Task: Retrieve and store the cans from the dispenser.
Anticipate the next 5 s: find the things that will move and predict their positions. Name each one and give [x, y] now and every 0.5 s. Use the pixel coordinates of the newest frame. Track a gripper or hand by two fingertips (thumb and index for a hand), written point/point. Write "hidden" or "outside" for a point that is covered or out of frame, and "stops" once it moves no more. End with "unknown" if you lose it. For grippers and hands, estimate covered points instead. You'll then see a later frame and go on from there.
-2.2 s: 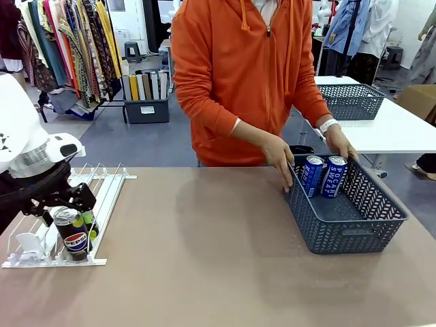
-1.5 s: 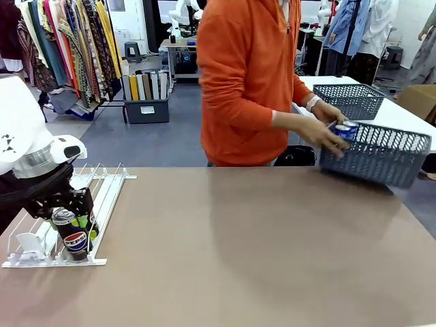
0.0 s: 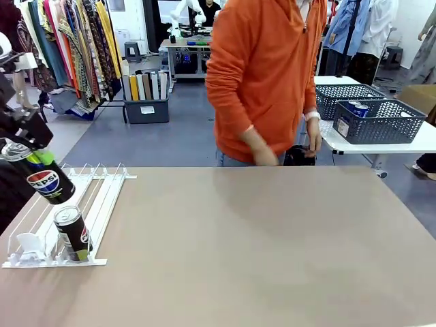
dark perforated basket: [348, 102] [348, 102] [348, 102] [348, 102] [348, 102] [348, 102] [348, 102] [349, 107] [353, 140] [356, 172] [355, 184]
black Pepsi can: [40, 173] [77, 169] [181, 184] [212, 198] [237, 210] [238, 214] stops
hand on the left: [277, 162]/[273, 172] [225, 165]/[222, 176] [214, 164]/[211, 176] [215, 165]/[212, 177] [216, 166]/[213, 177] outside [315, 112]/[314, 122] [334, 98]/[333, 107] [317, 108]/[318, 126] [300, 118]/[303, 145] [276, 132]/[278, 156]
hand on the right: [311, 151]/[315, 154] [295, 160]/[299, 168] [294, 164]/[298, 174] [294, 163]/[298, 171] [291, 159]/[295, 165] [285, 139]/[290, 142] [301, 105]/[309, 104] [315, 89]/[323, 88] [329, 110]/[340, 108] [343, 131]/[356, 129] [334, 142]/[345, 143]
robot's left gripper: [50, 162]/[23, 164] [62, 165]/[35, 165] [189, 177]/[169, 171] [254, 214]/[238, 204] [248, 208]/[232, 198] [252, 209]/[232, 197] [254, 199]/[229, 185] [235, 146]/[208, 140] [106, 112]/[97, 130] [52, 128]/[52, 154] [61, 126]/[59, 151]

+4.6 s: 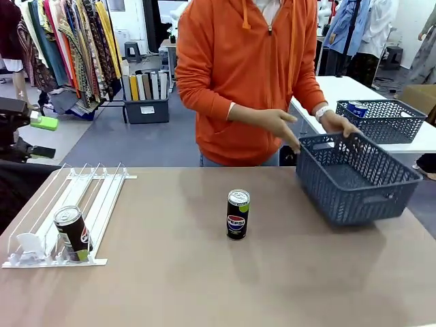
dark perforated basket: [357, 178] [355, 186] [353, 193] [351, 201] stops
black Pepsi can: [238, 215] [238, 215] [238, 215] [238, 215] [238, 215] [244, 207] [252, 199] [266, 190] [299, 184] [333, 177] [340, 176]
hand on the left: [297, 120]/[300, 149] [271, 135]/[272, 158] [244, 149]/[244, 167] [218, 164]/[215, 176] [232, 162]/[226, 169] [245, 165]/[239, 176] [259, 169]/[252, 186] [276, 172]/[270, 193] [307, 168]/[309, 185] [338, 163]/[347, 177] [277, 161]/[278, 169]
hand on the right: [345, 135]/[359, 133] [332, 144]/[342, 146] [318, 154]/[325, 159] [305, 163]/[308, 172] [303, 162]/[307, 171] [298, 162]/[302, 171] [292, 163]/[295, 172] [287, 164]/[290, 172] outside outside outside
robot's left gripper: [56, 127]/[54, 153] [60, 126]/[58, 151] [60, 126]/[57, 151] [62, 141]/[54, 162] [55, 198]/[22, 193] [58, 202]/[24, 195] [71, 210]/[34, 206] [88, 219]/[54, 218] [93, 226]/[59, 225] [90, 228]/[56, 227] [85, 229]/[61, 228]

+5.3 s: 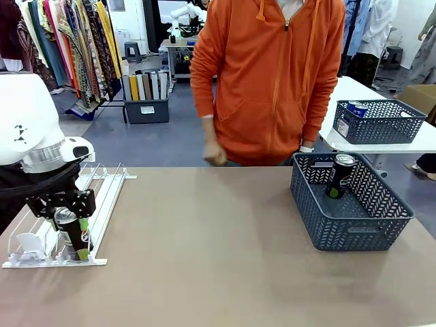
black Pepsi can: [74, 234] [54, 206] [45, 194] [42, 193] [101, 194] [212, 206] [237, 220] [231, 217] stops
hand on the left: [225, 159]/[221, 165] [221, 162]/[216, 169] [218, 163]/[214, 170] [217, 163]/[213, 170] [214, 162]/[210, 170] [206, 162]/[203, 172] [198, 165]/[195, 175] [194, 164]/[191, 174] [195, 163]/[192, 172] [214, 163]/[210, 173] [236, 175]/[232, 188]
hand on the right: [297, 164]/[300, 172] [299, 162]/[302, 171] [298, 162]/[302, 171] [296, 163]/[300, 172] [293, 163]/[297, 172] [288, 163]/[291, 172] [280, 163]/[284, 171] [275, 164]/[279, 173] stops
robot's left gripper: [84, 228]/[61, 228] [74, 213]/[50, 210] [39, 176]/[12, 171] [42, 183]/[16, 177] [95, 184]/[72, 176] [239, 217]/[221, 206] [244, 217]/[228, 206] [240, 219]/[224, 207] [244, 216]/[222, 200] [240, 176]/[212, 165] [125, 128]/[104, 142]

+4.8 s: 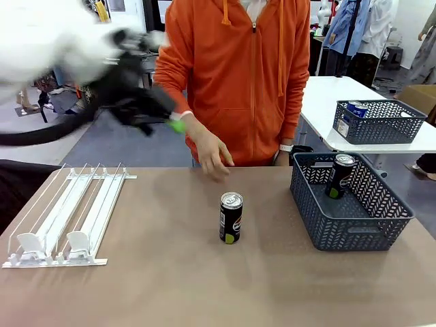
dark perforated basket: [351, 201] [351, 201] [351, 201] [351, 201] [351, 201] [351, 201] [351, 201] [344, 195] [336, 188] [328, 181] [374, 85]
black Pepsi can: [340, 176] [340, 176] [340, 176] [340, 176] [340, 176] [340, 176] [340, 176] [333, 171] [323, 164] [314, 158] [345, 79]
black Pepsi can: [231, 218] [233, 217] [298, 143] [311, 174] [312, 175] [312, 175] [312, 175] [307, 171] [300, 166] [293, 161] [339, 85]
hand on the left: [233, 164]/[228, 174] [240, 192]/[238, 209] [303, 119]/[304, 135] [324, 161]/[320, 172] [305, 149]/[302, 161] [214, 163]/[208, 171] [214, 165]/[211, 176] [234, 160]/[232, 175] [258, 153]/[258, 173] [281, 147]/[284, 171] [342, 76]/[351, 87]
hand on the right: [275, 164]/[280, 173] [276, 163]/[281, 171] [277, 163]/[282, 171] [280, 162]/[284, 170] [286, 160]/[290, 170] [294, 162]/[298, 171] [296, 163]/[301, 172] [302, 156]/[308, 162] [309, 146]/[317, 149] [315, 137]/[326, 136] [328, 68]/[336, 65]
robot's left gripper: [188, 134]/[160, 135] [51, 137]/[43, 162] [44, 138]/[39, 164] stops

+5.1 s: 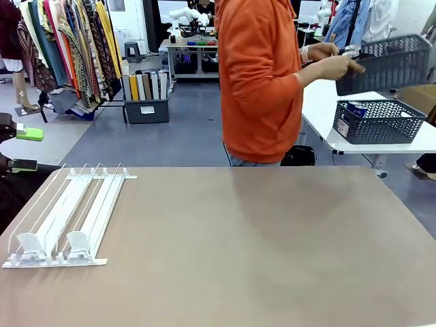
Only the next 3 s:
dark perforated basket: [384, 65] [353, 84] [352, 92] [352, 100] stops
black Pepsi can: [352, 63] [325, 80] [326, 88] [327, 95] stops
black Pepsi can: [349, 70] [330, 85] [331, 92] [332, 99] stops
hand on the left: [354, 62]/[364, 70] [340, 80]/[345, 90] [285, 116]/[286, 126] [230, 151]/[227, 163] [210, 165]/[206, 176] stops
hand on the right: [331, 55]/[339, 50] outside outside [289, 164]/[296, 165] [285, 164]/[291, 169] [291, 164]/[295, 172] [291, 164]/[295, 173]

